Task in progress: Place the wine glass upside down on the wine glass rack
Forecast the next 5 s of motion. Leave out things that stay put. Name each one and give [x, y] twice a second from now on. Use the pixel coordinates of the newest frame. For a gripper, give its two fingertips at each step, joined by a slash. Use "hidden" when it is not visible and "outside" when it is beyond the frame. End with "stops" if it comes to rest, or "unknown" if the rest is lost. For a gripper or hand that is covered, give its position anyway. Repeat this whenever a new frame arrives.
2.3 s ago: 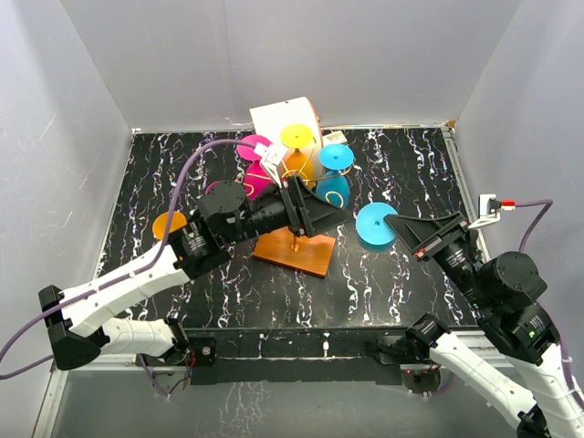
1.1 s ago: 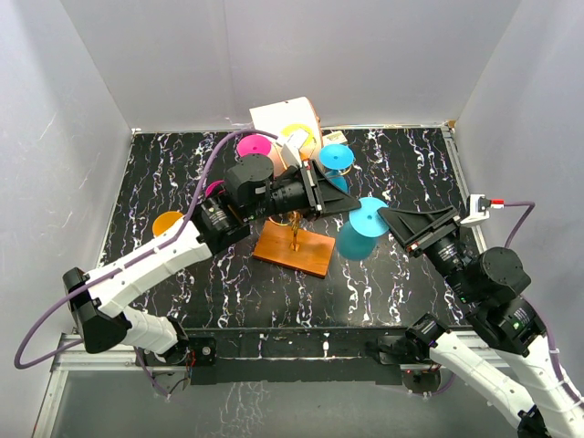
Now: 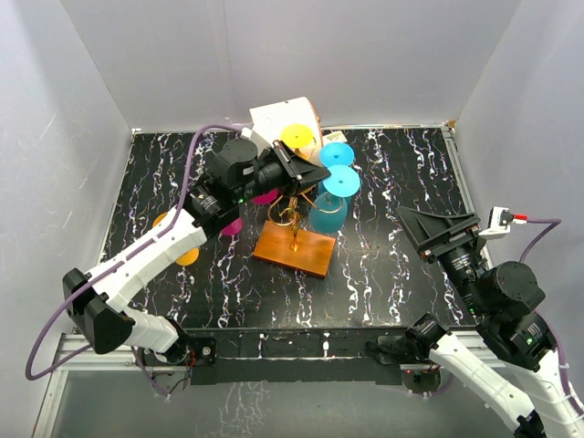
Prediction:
blue wine glass: [333, 200] [322, 204] [318, 210] [321, 216] [326, 215] [331, 210] [329, 214] stops
robot's left gripper: [329, 173]/[329, 172] [313, 179]/[314, 179] [308, 185]/[309, 184] [314, 190]/[315, 190] [327, 192]/[327, 191] [328, 185]/[328, 184] [319, 181]/[320, 180] [310, 184]/[314, 181] [282, 166]/[299, 161] [196, 156]/[231, 150] [174, 188]/[189, 182]
robot's right gripper: [398, 207]/[400, 217] [396, 207]/[399, 218] [394, 207]/[397, 218] [397, 207]/[400, 219] [397, 208]/[401, 222] [401, 207]/[404, 221] [401, 207]/[405, 221] [401, 207]/[404, 221] [392, 205]/[399, 219] [402, 181]/[416, 195] [398, 183]/[412, 196]

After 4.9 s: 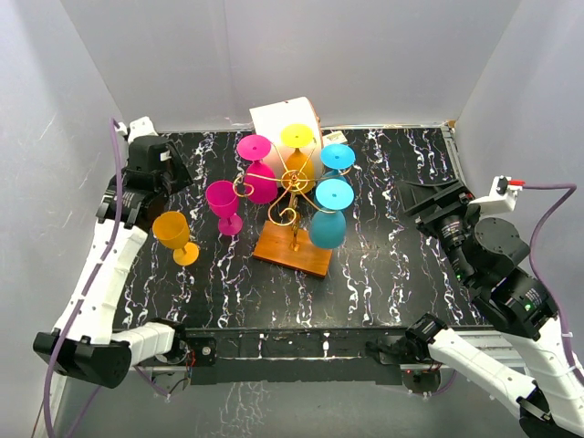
pink wine glass: [224, 206] [224, 206] [224, 205] [213, 194] [180, 156] [182, 130] [187, 116] [201, 113] [214, 111] [206, 123] [202, 132]
robot's left gripper: [167, 179]/[183, 172] [192, 198]/[209, 191] [205, 206]/[209, 204] [191, 194]/[192, 193] [156, 159]/[157, 159] [162, 132]/[163, 132] [160, 116]/[161, 116] [191, 90]/[192, 90] [187, 114]/[188, 114] [183, 129]/[183, 129] [182, 140]/[183, 140]
robot's right gripper: [399, 181]/[413, 194] [394, 186]/[407, 199] [393, 187]/[407, 198] [389, 178]/[404, 186] [358, 165]/[372, 166] [329, 131]/[332, 136] [286, 128]/[290, 132] [235, 137]/[240, 142] [254, 112]/[254, 125] [231, 100]/[231, 110] [230, 104]/[230, 106]

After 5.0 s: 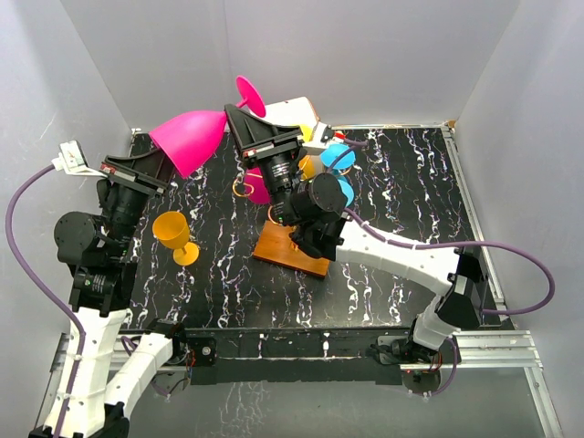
pink wine glass: [202, 132] [215, 149] [253, 168] [243, 193] [228, 202] [222, 201] [221, 197] [216, 189] [206, 188] [195, 203] [219, 210]
robot's left gripper: [183, 141]/[183, 140] [177, 159]/[186, 157] [135, 188]/[155, 196] [177, 161]/[183, 154] [197, 162]/[196, 152] [198, 167]/[199, 160] [205, 173]/[205, 170] [200, 165]/[200, 164] [182, 174]/[182, 173] [183, 186]/[183, 185] [216, 191]/[217, 190]
robot's right gripper: [231, 104]/[230, 107] [243, 118]/[243, 119] [275, 136]/[276, 135] [244, 172]/[246, 170] [221, 188]/[223, 185] [217, 185]/[219, 182] [213, 189]/[214, 185] [211, 206]/[227, 176] [267, 222]/[278, 183] [284, 224]/[295, 189] [297, 223]/[308, 191]

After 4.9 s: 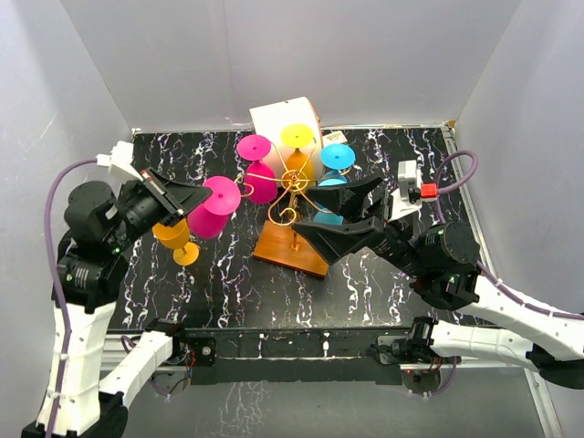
pink wine glass: [213, 208] [242, 214] [252, 204] [253, 198] [243, 197] [240, 199] [243, 202] [246, 203] stops
robot's left gripper: [210, 189]/[211, 188] [240, 196]/[240, 196] [244, 179]/[244, 178] [245, 171]/[245, 170] [235, 173]/[236, 172] [231, 176]/[231, 175] [234, 181]/[234, 180] [238, 181]/[238, 180] [238, 190]/[241, 185] [233, 202]/[240, 190] [211, 198]/[227, 185]
robot's right gripper: [296, 222]/[307, 190] [303, 227]/[312, 198] [310, 232]/[315, 203] [313, 233]/[317, 204] [313, 234]/[316, 205] [316, 233]/[318, 206] [306, 232]/[310, 206] [304, 232]/[308, 207] [303, 232]/[307, 207] [298, 232]/[304, 207] [308, 225]/[314, 203]

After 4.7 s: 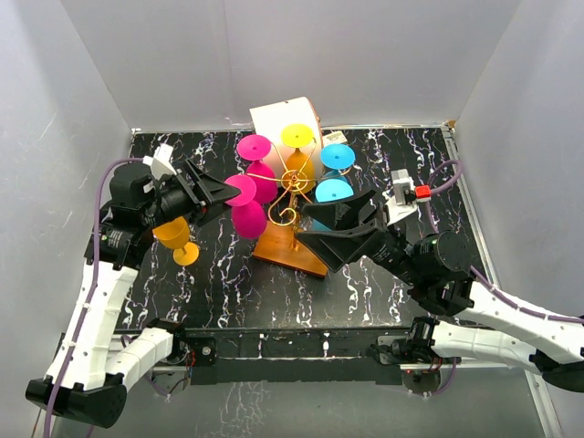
yellow-orange wine glass: [175, 236] [175, 236] [175, 236] [168, 229] [157, 217] [146, 205] [139, 181] [162, 171] [181, 172] [190, 174] [192, 173]
robot's left gripper: [230, 205]/[239, 191] [178, 196]/[195, 187] [166, 231]/[186, 223] [175, 224]/[187, 220] [181, 224]/[182, 224] [147, 196]/[148, 195] [136, 182]/[137, 182] [148, 181]/[149, 182] [167, 184]/[168, 185] [175, 191]/[175, 192] [180, 194]/[181, 195]
robot's right gripper: [299, 231]/[305, 206] [309, 221]/[316, 202] [320, 217]/[336, 202] [320, 216]/[337, 200] [310, 217]/[329, 201] [309, 211]/[327, 196] [283, 194]/[294, 191] [247, 164]/[254, 169] [228, 153]/[231, 162] [220, 152]/[220, 159] [218, 149]/[218, 150]

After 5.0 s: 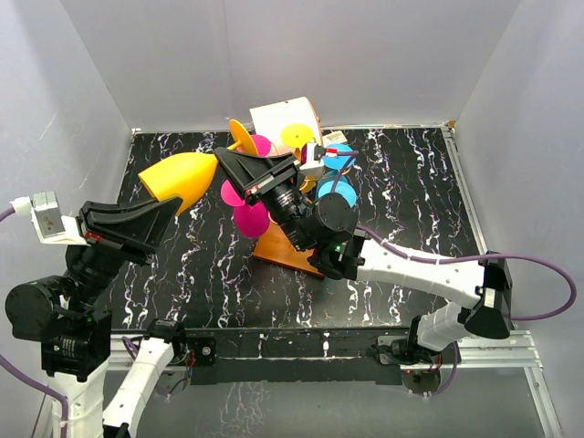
yellow-orange wine glass: [192, 172] [203, 172] [227, 182] [234, 220] [231, 221] [219, 224] [215, 218] [215, 213] [225, 227] [250, 240] [272, 248]
robot's left gripper: [180, 194]/[181, 195] [157, 193]/[169, 202] [151, 191]/[169, 203] [183, 180]/[194, 194] [198, 176]/[198, 169] [205, 186]/[206, 180] [212, 192]/[213, 192] [208, 191]/[209, 191] [222, 201]/[222, 200] [249, 217]/[249, 217] [273, 220]/[273, 219]
robot's right gripper: [219, 148]/[218, 150] [232, 143]/[232, 144] [243, 156]/[244, 154] [240, 207]/[241, 203] [227, 207]/[228, 203] [214, 215]/[216, 212] [210, 210]/[212, 206] [220, 223]/[233, 198] [264, 237]/[276, 210] [276, 225]/[291, 202] [290, 216]/[306, 194]

